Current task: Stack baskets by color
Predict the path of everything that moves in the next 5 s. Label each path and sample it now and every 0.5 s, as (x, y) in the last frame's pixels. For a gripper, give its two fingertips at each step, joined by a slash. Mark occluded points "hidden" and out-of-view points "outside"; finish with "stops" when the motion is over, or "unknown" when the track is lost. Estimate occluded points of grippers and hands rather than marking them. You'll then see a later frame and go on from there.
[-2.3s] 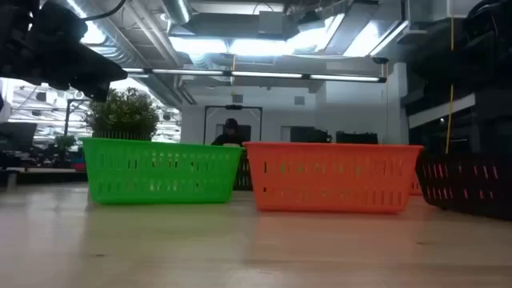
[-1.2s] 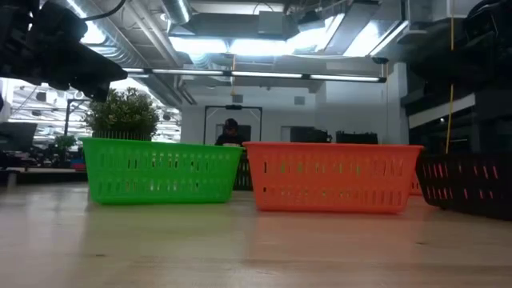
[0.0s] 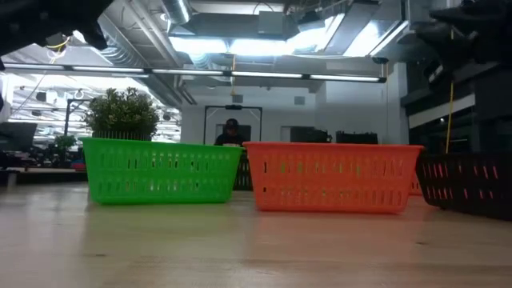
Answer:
black plastic basket: (253, 174) (253, 174) (253, 174) (253, 174) (253, 174) (253, 174) (253, 174) (285, 145) (339, 98) (393, 51) (402, 86)
robot's left gripper: outside (127, 9)/(122, 4) (131, 40)/(126, 36) (131, 43)/(126, 38) (131, 43)/(126, 38) (131, 43)/(126, 38) (131, 43)/(126, 38) (131, 43)/(126, 38) (131, 42)/(126, 37) (132, 42)/(127, 38) (135, 47)/(132, 43)
robot's right gripper: (424, 15)/(412, 30) (345, 45)/(344, 54) (245, 110)/(247, 114) (235, 151)/(238, 151) (249, 171)/(252, 170) (248, 171)/(251, 170) (248, 171)/(251, 170) (247, 167)/(247, 167) (305, 59)/(305, 59) (405, 56)/(405, 56) (413, 98)/(413, 98)

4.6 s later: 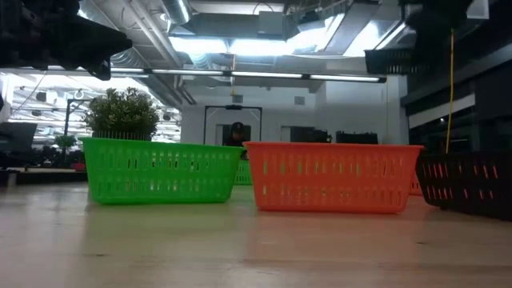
black plastic basket: (401, 62) (402, 92) (403, 121) (398, 129) (405, 144) hidden hidden hidden hidden hidden hidden
black plastic basket: (477, 186) (477, 186) (477, 186) (477, 186) (477, 186) (477, 186) (477, 186) (477, 186) (477, 186) (477, 186) (443, 122)
orange plastic basket: (332, 177) (332, 177) (332, 177) (332, 177) (332, 177) (332, 177) (332, 177) (332, 177) (332, 177) (332, 177) (312, 177)
green plastic basket: (161, 171) (161, 171) (161, 171) (161, 171) (161, 171) (161, 171) (161, 171) (161, 171) (161, 171) (161, 171) (147, 171)
robot's right gripper: (411, 67)/(411, 67) (416, 103)/(416, 103) (416, 125)/(416, 125) (413, 124)/(413, 124) (409, 141)/(409, 141) (409, 144)/(409, 144) (408, 146)/(403, 142) (438, 129)/(436, 131) (446, 116)/(436, 123) (458, 159)/(445, 163) (416, 137)/(416, 138)

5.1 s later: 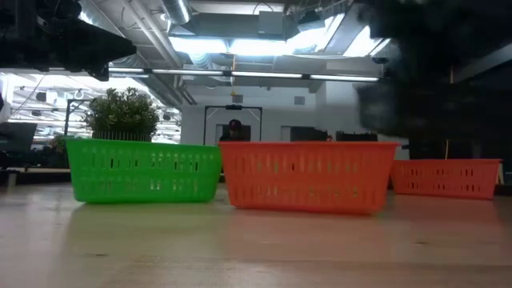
black plastic basket: (436, 110) (407, 92) (400, 115) (399, 144) (394, 158) (393, 170) stops
robot's right gripper: (393, 107)/(392, 107) (377, 48)/(377, 48) (387, 109)/(387, 109) (386, 125)/(386, 124) (388, 128)/(388, 122) (390, 132)/(394, 130) (417, 160)/(423, 157) (405, 170)/(415, 167) (398, 169)/(409, 168) (398, 164)/(408, 164) (402, 154)/(411, 155)

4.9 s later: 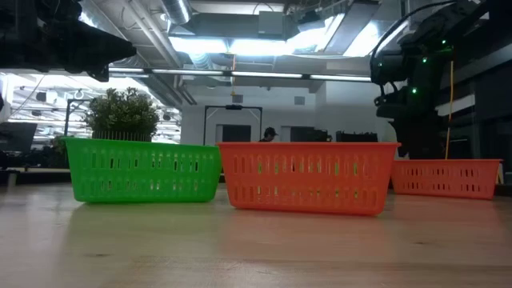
orange plastic basket: (446, 178) (446, 178) (442, 178) (415, 148) (360, 112) (315, 102) (326, 127) (327, 136) (325, 143) hidden hidden
robot's left gripper: (136, 50)/(132, 46) (136, 51)/(132, 47) (136, 51)/(132, 47) (136, 51)/(132, 47) (136, 51)/(132, 47) (136, 51)/(133, 48) (140, 58)/(139, 56) stops
robot's right gripper: (397, 156)/(407, 157) (419, 161)/(427, 162) (414, 175)/(421, 174) (412, 165)/(412, 165) (326, 55)/(326, 55) (307, 102)/(307, 102) (311, 118)/(311, 118) (309, 131)/(309, 131) (312, 133)/(311, 131) (317, 136)/(318, 134) (336, 139)/(336, 142)

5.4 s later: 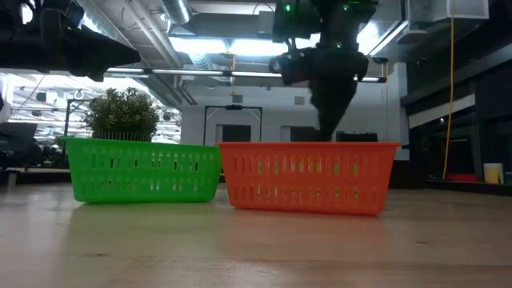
orange plastic basket: (308, 177) (305, 177) (302, 177) (300, 177) (354, 143) (349, 114) (330, 126) (329, 140) (328, 152) (328, 157) (328, 157)
robot's right gripper: (318, 140)/(317, 141) (298, 138)/(298, 142) (306, 174)/(306, 174) (305, 169)/(305, 169) (356, 135)/(355, 135) (345, 86)/(345, 86) (327, 115)/(327, 115) (327, 132)/(327, 132) (323, 140)/(321, 140) (323, 139)/(319, 135) (319, 133)/(316, 127)

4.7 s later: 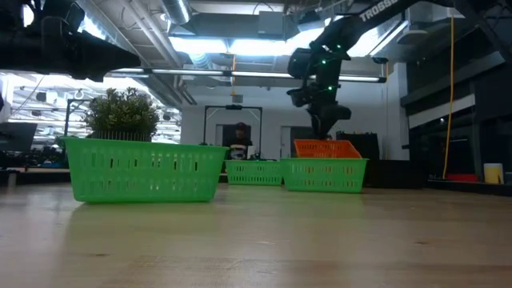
orange plastic basket: (328, 157) (328, 157) (326, 170) stops
green plastic basket: (144, 170) (144, 170) (144, 170) (144, 170) (144, 170) (144, 170) (144, 170) (183, 141) (249, 93) (259, 120) (258, 139)
robot's left gripper: (140, 61)/(139, 59) (140, 61)/(139, 59) (140, 61)/(139, 59) (140, 48)/(139, 45) (162, 71)/(162, 68) (178, 114)/(178, 112) (168, 148)/(168, 146) (164, 174)/(164, 173) (256, 80)/(256, 80) (257, 115)/(257, 115) (257, 134)/(257, 134)
robot's right gripper: (318, 138)/(314, 134) (313, 129)/(313, 123) (319, 144)/(320, 136) (349, 114)/(355, 109) (386, 109)/(393, 106) (383, 130)/(389, 127) (389, 138)/(395, 135) (389, 139)/(395, 136) (393, 141)/(397, 138) stops

